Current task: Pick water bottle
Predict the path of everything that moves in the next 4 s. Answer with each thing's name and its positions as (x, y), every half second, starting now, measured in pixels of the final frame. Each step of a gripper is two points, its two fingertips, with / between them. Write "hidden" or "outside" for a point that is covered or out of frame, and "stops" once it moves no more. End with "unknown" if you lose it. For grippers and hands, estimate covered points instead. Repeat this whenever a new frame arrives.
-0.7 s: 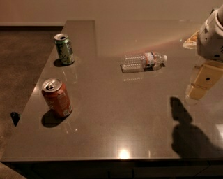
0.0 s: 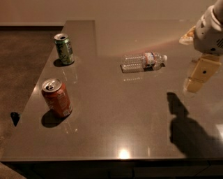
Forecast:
clear plastic water bottle: (144, 61) (144, 61) (144, 61) (144, 61) (144, 61) (144, 61) (146, 63) (145, 49) (144, 33)
robot gripper: (188, 95)/(180, 42) (176, 85)/(167, 38) (164, 74)/(153, 35) (154, 74)/(144, 39) (150, 74)/(142, 44) (147, 73)/(141, 51) (145, 69)/(141, 58) (144, 57)/(141, 45) (143, 42)/(140, 29)

